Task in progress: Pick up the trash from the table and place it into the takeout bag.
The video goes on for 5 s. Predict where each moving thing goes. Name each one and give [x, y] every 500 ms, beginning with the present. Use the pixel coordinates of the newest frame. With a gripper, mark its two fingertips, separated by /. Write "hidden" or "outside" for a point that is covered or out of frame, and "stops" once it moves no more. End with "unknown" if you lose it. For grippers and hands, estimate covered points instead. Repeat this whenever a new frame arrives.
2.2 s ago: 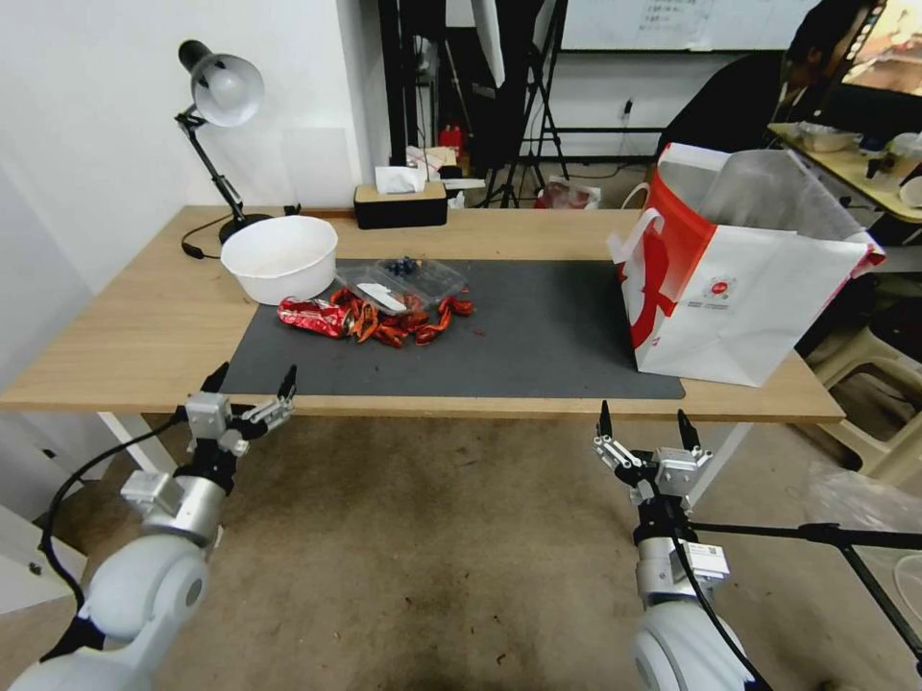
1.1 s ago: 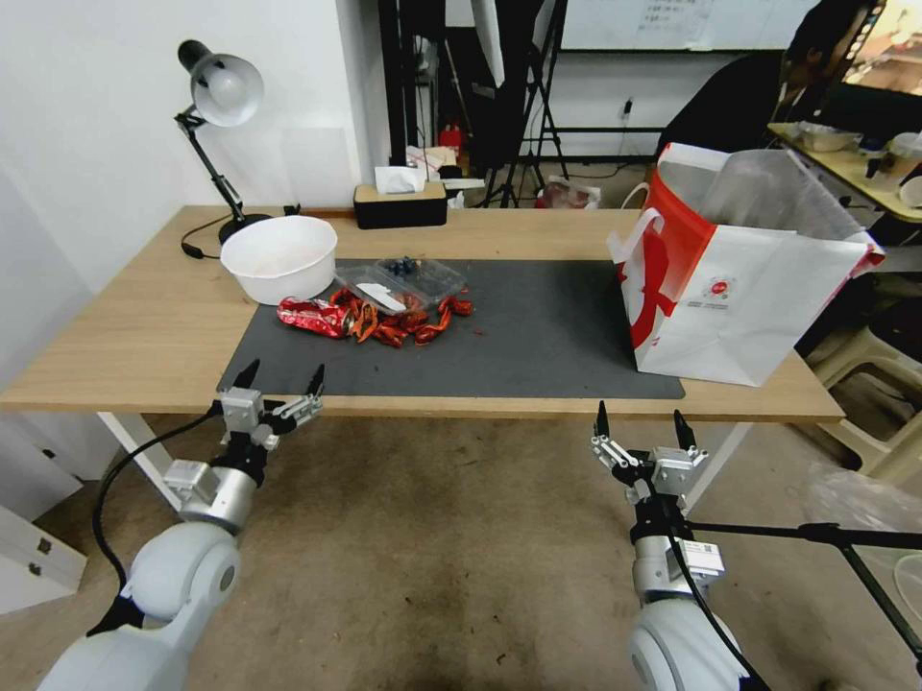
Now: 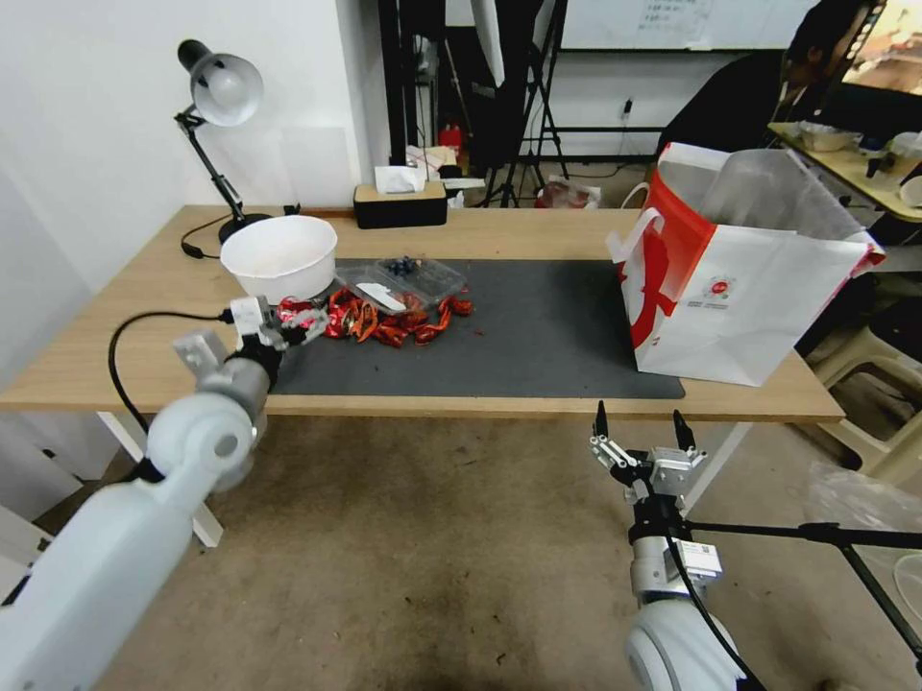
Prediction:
crushed red soda can: [314, 317] [314, 317] [314, 317] [314, 317] [315, 319] [310, 320] [307, 319] [326, 292] [373, 232] [451, 181] [578, 131]
robot's left gripper: [276, 312]/[328, 297] [288, 319]/[335, 291] [300, 318]/[348, 290] [291, 317]/[340, 292] [289, 325]/[336, 302] [301, 325]/[325, 313] [303, 325]/[311, 322] [322, 294]/[329, 293] [384, 227]/[390, 227] [458, 182]/[464, 184] [590, 119]/[598, 121]

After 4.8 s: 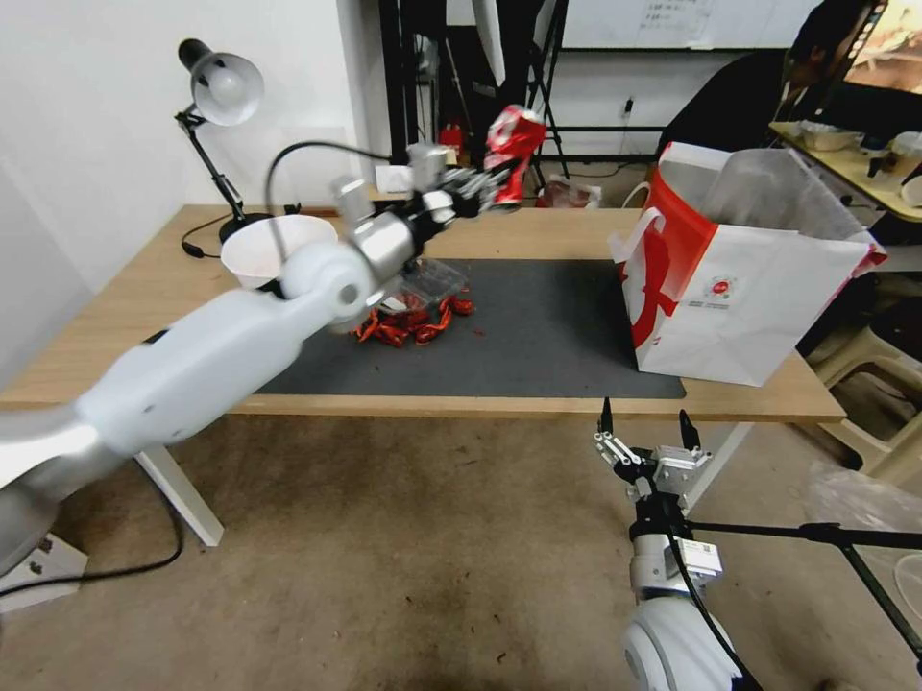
crushed red soda can: [510, 155] [680, 95] [746, 120] [751, 170] hidden hidden hidden hidden hidden hidden hidden
robot's left gripper: [527, 152]/[534, 153] [684, 96]/[693, 97] [753, 119]/[762, 121] [753, 147]/[764, 152] [728, 129]/[783, 146] [606, 125]/[671, 134] [503, 165]/[556, 170] [411, 193]/[459, 197] [334, 227]/[383, 235] [281, 273]/[335, 283] [253, 319]/[311, 326]

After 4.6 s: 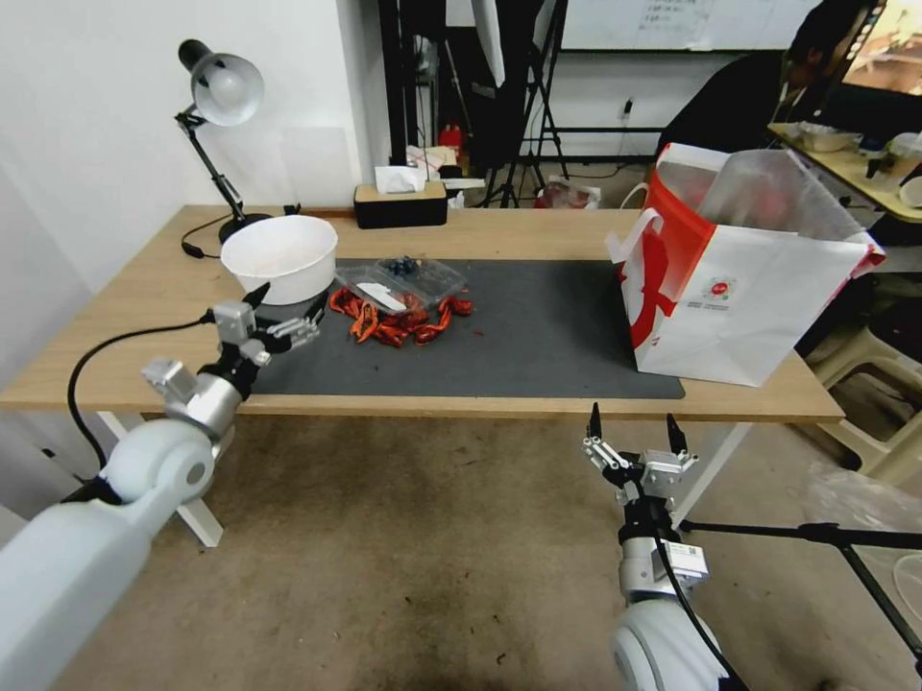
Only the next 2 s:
robot's left gripper: [275, 280]/[330, 289] [240, 325]/[301, 333] [217, 356]/[281, 361] [205, 386]/[269, 389] [202, 390]/[266, 392]

